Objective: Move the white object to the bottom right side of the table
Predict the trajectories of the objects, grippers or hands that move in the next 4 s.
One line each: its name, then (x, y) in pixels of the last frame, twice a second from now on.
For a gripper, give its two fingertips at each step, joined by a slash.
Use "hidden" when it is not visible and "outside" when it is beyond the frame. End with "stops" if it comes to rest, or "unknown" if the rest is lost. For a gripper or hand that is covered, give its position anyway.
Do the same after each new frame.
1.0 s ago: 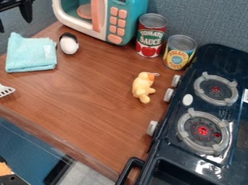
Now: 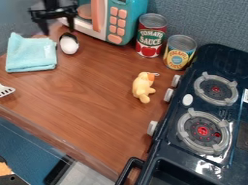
white egg-shaped toy with black band: (69, 44) (68, 45) (65, 47) (76, 42) (96, 66) (106, 92) (110, 119) (112, 122) (118, 121)
black robot gripper: (47, 35)/(72, 32) (58, 48)/(81, 47) (55, 52)/(76, 52) (66, 46)/(85, 46) (84, 69)/(107, 70) (94, 94)/(118, 96) (98, 121)/(121, 123) (94, 126)/(124, 126) (94, 112)/(127, 115)

